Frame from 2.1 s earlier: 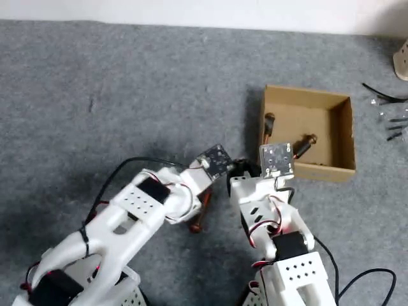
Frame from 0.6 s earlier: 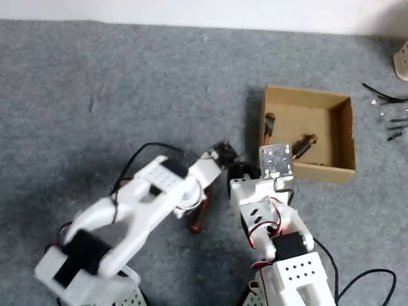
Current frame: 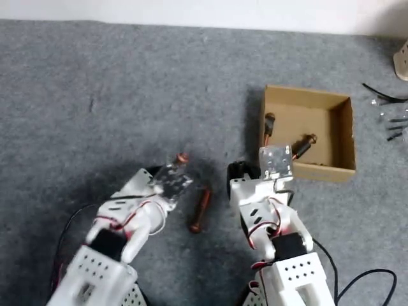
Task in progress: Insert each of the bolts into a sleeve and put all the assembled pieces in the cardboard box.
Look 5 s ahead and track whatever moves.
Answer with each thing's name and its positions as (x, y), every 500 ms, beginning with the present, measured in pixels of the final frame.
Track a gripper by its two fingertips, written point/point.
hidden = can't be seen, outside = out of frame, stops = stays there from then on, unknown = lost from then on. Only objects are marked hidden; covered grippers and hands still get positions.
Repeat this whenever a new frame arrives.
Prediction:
copper bolt: (182, 174) (170, 158) (158, 143) (165, 141) (185, 150) (189, 153) (190, 152) (191, 151) (193, 155) (196, 164) (206, 175)
black sleeve: (238, 171) (223, 172) (208, 172) (202, 173) (203, 173) (204, 175) (205, 178) (207, 182) (207, 183) (208, 183) (212, 181)
left gripper: (177, 169)/(186, 173) (166, 156)/(175, 157) (156, 143)/(165, 140) (164, 142)/(172, 139) (182, 152)/(191, 151) (185, 155)/(194, 155) (186, 154)/(195, 153) (188, 152)/(197, 151) (190, 156)/(199, 155) (193, 164)/(202, 164) (194, 170)/(214, 176)
right gripper: (231, 165)/(244, 162) (215, 166)/(227, 161) (199, 167)/(210, 160) (193, 168)/(203, 159) (193, 168)/(203, 160) (194, 169)/(204, 161) (195, 172)/(205, 164) (197, 175)/(206, 167) (197, 177)/(207, 168) (199, 177)/(208, 168) (202, 175)/(212, 167)

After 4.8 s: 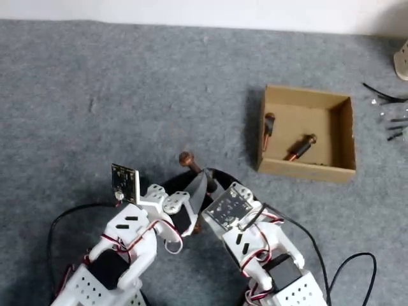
copper bolt: (199, 171) (216, 179) (214, 178) (231, 173) (248, 168) (265, 156) (282, 132) hidden hidden (293, 138) (293, 139)
black sleeve: (209, 182) (216, 178) (214, 177) (231, 172) (248, 167) (264, 155) (281, 132) hidden hidden (292, 138) (293, 139)
left gripper: (195, 170)/(204, 170) (193, 171)/(230, 184) (153, 147)/(187, 139) (140, 146)/(163, 141) (127, 144)/(138, 143) (120, 145)/(123, 146) (121, 147)/(125, 149) (123, 148)/(126, 149) (122, 148)/(125, 149) (111, 147)/(114, 149) (88, 146)/(91, 147)
right gripper: (200, 177)/(209, 169) (205, 172)/(216, 163) (202, 172)/(214, 163) (219, 166)/(233, 158) (237, 161)/(251, 154) (255, 149)/(269, 144) (273, 129)/(287, 126) (283, 125)/(298, 130) (250, 146)/(265, 152) (206, 169)/(222, 168) (185, 185)/(200, 175)

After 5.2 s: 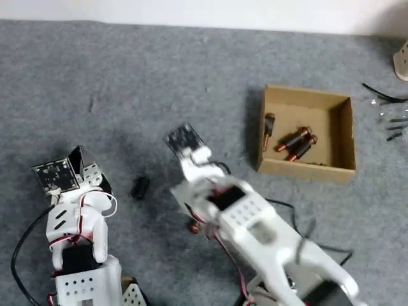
black sleeve: (140, 187) hidden hidden hidden hidden hidden hidden hidden hidden hidden (264, 167)
left gripper: (78, 146)/(82, 147) (58, 151)/(62, 152) (54, 152)/(57, 153) (54, 152)/(57, 153) (53, 152)/(57, 153) (53, 151)/(56, 152) (52, 150)/(56, 151) (62, 142)/(66, 143) (94, 151)/(101, 154) (136, 174)/(147, 180) (171, 195)/(189, 204)
right gripper: (177, 191)/(191, 177) (140, 186)/(158, 183) (133, 185)/(151, 185) (133, 185)/(149, 188) (134, 185)/(148, 189) (135, 185)/(148, 189) (146, 176)/(158, 179) (178, 160)/(191, 162) (210, 157)/(223, 157) (235, 162)/(249, 160) (256, 166)/(270, 163)

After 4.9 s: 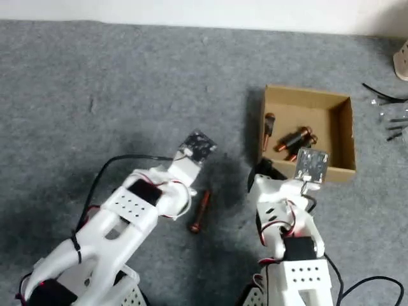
copper bolt: (200, 211) (200, 211) (200, 211) (200, 211) (199, 210) (181, 196) (143, 175) (114, 169) (124, 179) (145, 194) (149, 191)
black sleeve: (264, 168) (265, 166) (265, 166) (266, 167) (272, 170) stops
left gripper: (170, 193)/(184, 201) (178, 202)/(206, 213) (184, 209)/(210, 221) (184, 204)/(206, 215) (191, 206)/(205, 212) (177, 193)/(185, 197) (140, 171)/(147, 173) (109, 167)/(118, 165) (121, 176)/(126, 178) (144, 190)/(143, 196) (147, 180)/(147, 192)
right gripper: (256, 166)/(270, 163) (256, 166)/(271, 163) (256, 166)/(271, 163) (258, 166)/(273, 164) (263, 168)/(279, 168) stops

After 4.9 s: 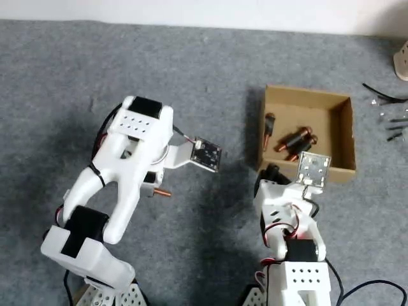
copper bolt: (149, 189) (149, 201) (149, 206) (150, 205) (151, 204) (151, 194) (153, 169) (159, 164) (161, 164) stops
black sleeve: (271, 173) (271, 173) (271, 173) (271, 173) (271, 173) (271, 173) (271, 173) (271, 173) (271, 173) (271, 169) (272, 165)
left gripper: (149, 183)/(145, 196) (139, 166)/(153, 172) (131, 196)/(155, 189) (133, 217)/(154, 204) (140, 211)/(153, 201) (146, 195)/(154, 191) (149, 170)/(157, 167) (154, 160)/(163, 158) (158, 160)/(168, 159) stops
right gripper: (262, 171)/(278, 170) (262, 171)/(278, 170) (262, 171)/(278, 170) (262, 171)/(278, 170) (262, 171)/(278, 170) (262, 171)/(278, 170) (262, 171)/(278, 170) (262, 171)/(278, 170) (262, 171)/(278, 170) (262, 167)/(278, 166) (263, 162)/(278, 160)

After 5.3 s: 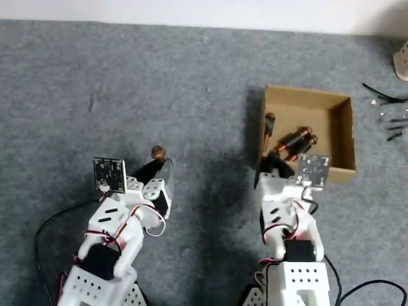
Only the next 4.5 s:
copper bolt: (163, 166) (156, 148) (150, 130) (166, 140) (180, 154) (188, 165) (209, 163) (233, 157) (257, 152) (278, 116)
black sleeve: (272, 162) (239, 165) (205, 168) (199, 169) (200, 170) (200, 170) (216, 165) (237, 158) (257, 151) (278, 115)
left gripper: (159, 160)/(170, 159) (151, 143)/(162, 140) (143, 127)/(155, 122) (160, 136)/(171, 133) (174, 150)/(185, 146) (182, 161)/(193, 158) (172, 157)/(181, 155) (157, 149)/(164, 148) (143, 142)/(146, 142) (140, 140)/(143, 140)
right gripper: (263, 159)/(279, 157) (230, 164)/(244, 158) (197, 169)/(208, 159) (190, 171)/(202, 160) (191, 171)/(203, 160) (192, 171)/(204, 160) (208, 165)/(221, 155) (228, 157)/(242, 149) (247, 148)/(263, 143) (269, 114)/(285, 110)

